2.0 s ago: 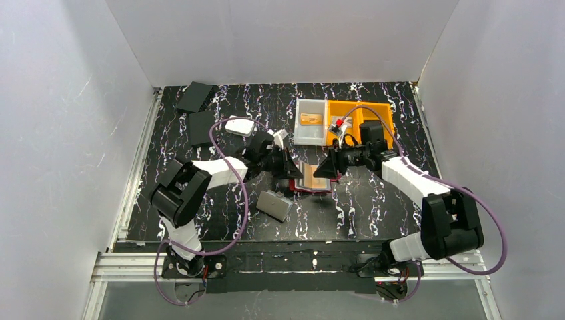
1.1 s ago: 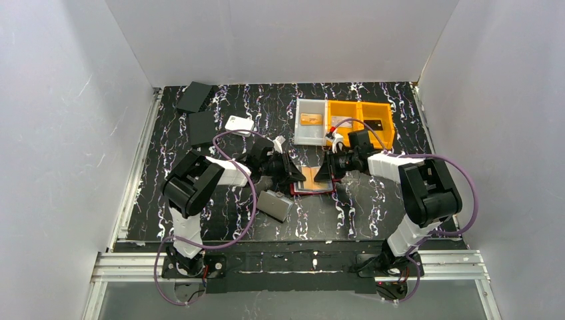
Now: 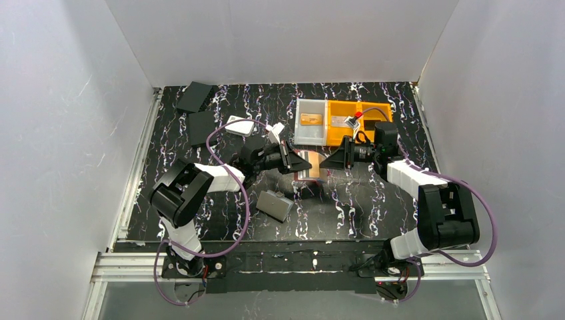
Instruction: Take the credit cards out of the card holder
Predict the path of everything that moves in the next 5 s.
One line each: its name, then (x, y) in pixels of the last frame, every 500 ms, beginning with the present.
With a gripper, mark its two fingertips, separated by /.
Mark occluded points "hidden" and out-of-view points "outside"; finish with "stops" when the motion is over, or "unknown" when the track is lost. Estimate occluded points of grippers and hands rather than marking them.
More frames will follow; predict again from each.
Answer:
robot's left gripper: (312, 166)/(312, 166) (314, 161)/(314, 161) (319, 161)/(319, 161) (319, 160)/(319, 159) (316, 158)/(316, 158) (315, 159)/(315, 158) (307, 152)/(308, 152) (308, 153)/(308, 153) (313, 158)/(313, 157) (313, 163)/(314, 162) (303, 168)/(304, 167)
robot's right gripper: (319, 164)/(321, 163) (320, 161)/(321, 161) (320, 157)/(321, 157) (322, 157)/(322, 157) (322, 157)/(322, 157) (321, 158)/(321, 158) (325, 156)/(325, 156) (319, 161)/(319, 161) (318, 160)/(318, 161) (317, 165)/(317, 165) (316, 175)/(316, 175)

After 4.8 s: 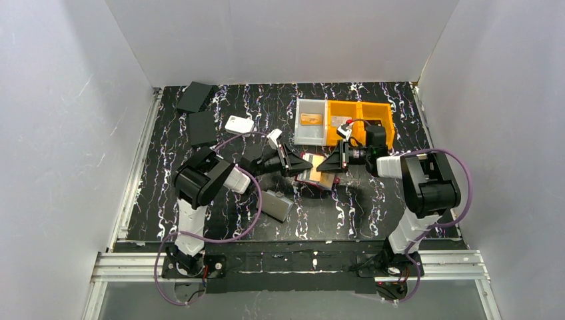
robot's left gripper: (311, 166)/(312, 164) (303, 169)/(303, 169) (299, 175)/(300, 172) (295, 178)/(297, 173) (305, 178)/(307, 174) (307, 179)/(307, 178) (301, 177)/(301, 176) (299, 176)/(300, 176) (299, 176)/(299, 176) (296, 175)/(297, 174) (293, 180)/(294, 177)
robot's right gripper: (316, 168)/(316, 168) (316, 177)/(316, 177) (318, 176)/(318, 176) stops

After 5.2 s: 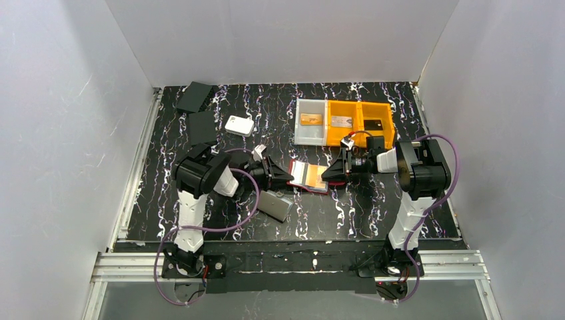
gold credit card with black stripe: (317, 177) (317, 177) (317, 177) (313, 177) (311, 177) (309, 177) (309, 176) (312, 172) (321, 161) (315, 122) (313, 133)
robot's left gripper: (292, 181)/(293, 177) (283, 175)/(287, 172) (303, 169)/(304, 168) (293, 183)/(295, 182) (294, 183)/(295, 182) (294, 183)/(295, 183) (293, 183)/(296, 181) (288, 182)/(291, 179) (283, 165)/(286, 163) (250, 156)/(267, 156) (275, 160)/(280, 143)
robot's right gripper: (321, 175)/(322, 178) (321, 175)/(322, 178) (321, 175)/(322, 178) (318, 174)/(320, 177) (309, 173)/(312, 174) (307, 172)/(309, 174) (308, 172)/(308, 172) (318, 171)/(318, 171) (327, 149)/(327, 149) (315, 112)/(315, 112) (314, 138)/(314, 138)

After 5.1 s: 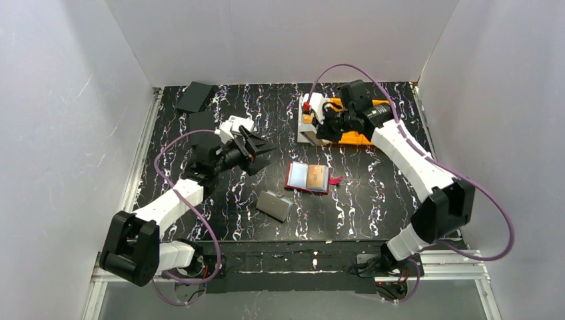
gold credit card with black stripe: (313, 139) (305, 148) (291, 158) (291, 163) (290, 173) (289, 173) (293, 160) (309, 120) (314, 117) (313, 120) (313, 123)
robot's left gripper: (270, 161)/(277, 145) (297, 160)/(299, 135) (299, 155)/(299, 149) (293, 152)/(293, 151) (289, 172)/(290, 173) (288, 172)/(288, 173) (287, 172)/(288, 174) (244, 152)/(259, 165) (231, 161)/(251, 173) stops
robot's right gripper: (316, 137)/(316, 137) (312, 145)/(312, 145) (302, 151)/(302, 151) (308, 171)/(307, 149) (310, 172)/(306, 149) (301, 183)/(295, 166) (292, 177)/(292, 177) (317, 140)/(317, 140) (316, 120)/(316, 120) (323, 116)/(323, 116) (318, 127)/(318, 127)

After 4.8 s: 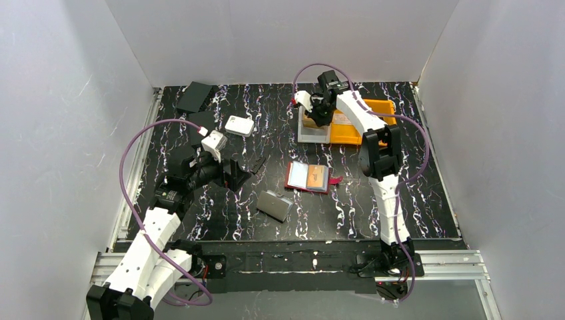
robot's left gripper: (231, 162)/(251, 173) (231, 162)/(251, 173) (231, 162)/(251, 173) (234, 163)/(253, 173) (249, 170)/(264, 172) (282, 179)/(300, 182) (298, 181)/(317, 181) (301, 177)/(317, 177) (303, 179)/(316, 178) stops
robot's right gripper: (318, 126)/(318, 126) (318, 126)/(318, 125) (318, 123)/(321, 114) (316, 111)/(321, 101) (319, 124)/(320, 122) (344, 158)/(349, 155) (338, 157)/(342, 156) (325, 166)/(331, 167) (322, 171)/(325, 172) (319, 173)/(323, 174) (315, 169)/(319, 172)

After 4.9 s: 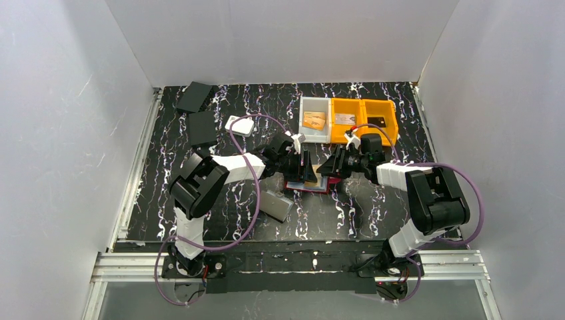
robot's left gripper: (305, 181)/(316, 181) (306, 182)/(318, 181) (306, 182)/(318, 181) (308, 182)/(317, 181) (305, 185)/(317, 184) (305, 180)/(317, 172) (308, 175)/(319, 167) (307, 175)/(317, 166) (309, 174)/(317, 166) (311, 172)/(317, 166) (311, 168)/(313, 164)

